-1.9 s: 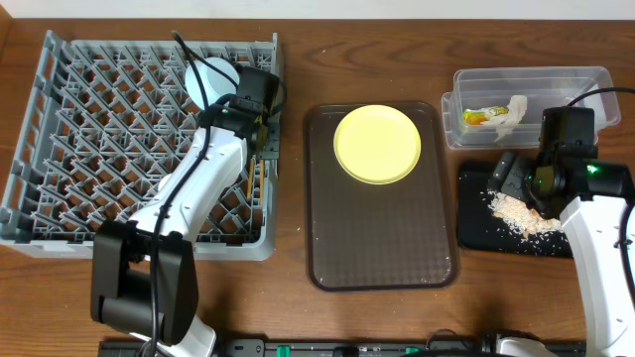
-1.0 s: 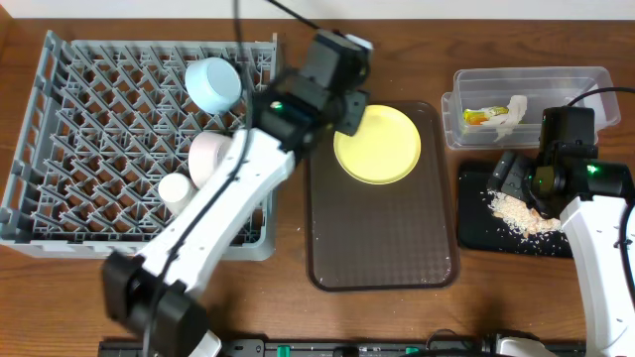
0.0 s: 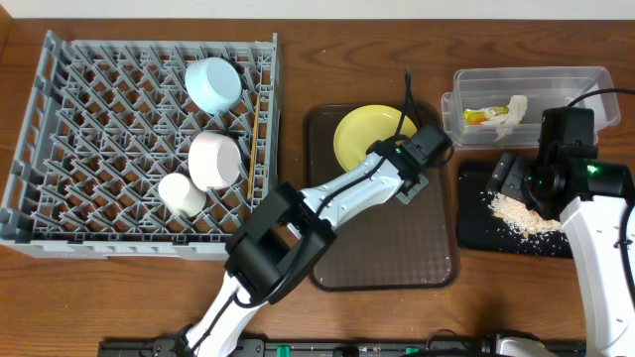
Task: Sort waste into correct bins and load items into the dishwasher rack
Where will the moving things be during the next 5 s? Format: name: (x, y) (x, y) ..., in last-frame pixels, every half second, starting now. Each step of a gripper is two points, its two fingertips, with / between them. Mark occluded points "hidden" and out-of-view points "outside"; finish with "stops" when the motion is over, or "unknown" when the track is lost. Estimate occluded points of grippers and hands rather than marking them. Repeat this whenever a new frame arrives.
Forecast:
yellow plate: (377, 145) (370, 140) (354, 119) (315, 100) (251, 82) (250, 94) (252, 110) (257, 111) (262, 111) stops
robot's left gripper: (391, 168)/(408, 184) (396, 175)/(397, 176) (389, 176)/(389, 177) (344, 106)/(345, 107) (251, 66)/(251, 66) (246, 74)/(246, 74) (240, 94)/(246, 85) (216, 83)/(233, 72) (194, 122)/(223, 114) (176, 156)/(207, 149) (162, 204)/(209, 198)
robot's right gripper: (500, 179)/(548, 201) (500, 179)/(548, 201) (500, 180)/(548, 201) (500, 180)/(548, 201) (500, 180)/(548, 201) (500, 180)/(548, 202) (499, 177)/(549, 199) (475, 137)/(522, 149) (425, 128)/(467, 126) (436, 165)/(485, 167) (459, 158)/(515, 160)

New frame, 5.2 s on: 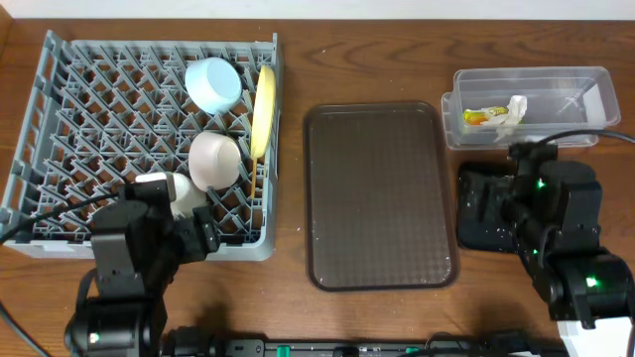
robot's right gripper: (466, 174)/(522, 177) (466, 197)/(522, 201) (472, 187)/(530, 189) (476, 190)/(534, 191) (475, 197)/(533, 197) (462, 205)/(516, 201) stops

